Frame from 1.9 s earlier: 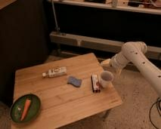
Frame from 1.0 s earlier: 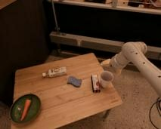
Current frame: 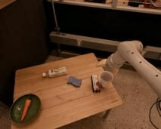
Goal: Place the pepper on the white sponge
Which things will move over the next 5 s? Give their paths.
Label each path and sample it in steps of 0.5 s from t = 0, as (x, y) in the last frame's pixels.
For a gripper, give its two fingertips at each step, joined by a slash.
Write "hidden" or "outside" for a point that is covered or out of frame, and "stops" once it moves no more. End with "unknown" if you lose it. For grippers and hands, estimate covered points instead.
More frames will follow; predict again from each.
robot's right gripper: (111, 73)/(95, 66) (94, 78)/(76, 77) (86, 81)/(67, 83) (86, 81)/(67, 83) (74, 78)/(54, 85) (47, 82)/(27, 96) (27, 84)/(8, 101) (27, 87)/(9, 103) (36, 88)/(19, 103) (37, 98)/(16, 111) (36, 99)/(15, 110)

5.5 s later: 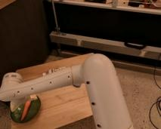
robot's right gripper: (33, 99)/(12, 111) (34, 99)/(14, 110) (31, 101)/(11, 112) (32, 102)/(16, 111) (33, 102)/(18, 110) (31, 102)/(17, 110) (31, 103)/(17, 110) (32, 103)/(18, 111) (29, 104)/(19, 110) (24, 106)/(23, 107) (24, 106)/(23, 107)

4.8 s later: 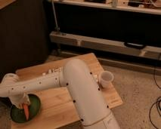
orange carrot: (26, 109) (26, 110) (27, 110) (29, 112) (38, 108) (55, 93) (73, 77) (79, 71) (80, 70) (78, 69) (74, 69)
robot's right gripper: (24, 106)/(23, 107) (24, 106)/(23, 107) (24, 107)/(23, 108) (25, 108)/(23, 109) (35, 98)/(33, 99) (56, 79)/(54, 79) (74, 69)/(72, 69) (80, 65)/(79, 65) (80, 65)/(79, 65) (75, 62)/(74, 62) (75, 65)/(74, 65)

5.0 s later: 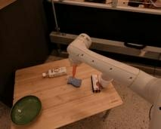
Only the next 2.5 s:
orange carrot: (74, 69) (75, 72) (73, 75) (73, 77) stops
robot's right gripper: (75, 65)/(74, 65) (76, 69)/(74, 69) (72, 71)/(71, 71) (72, 73)/(72, 73) (72, 73)/(71, 73) (73, 75)/(72, 75)

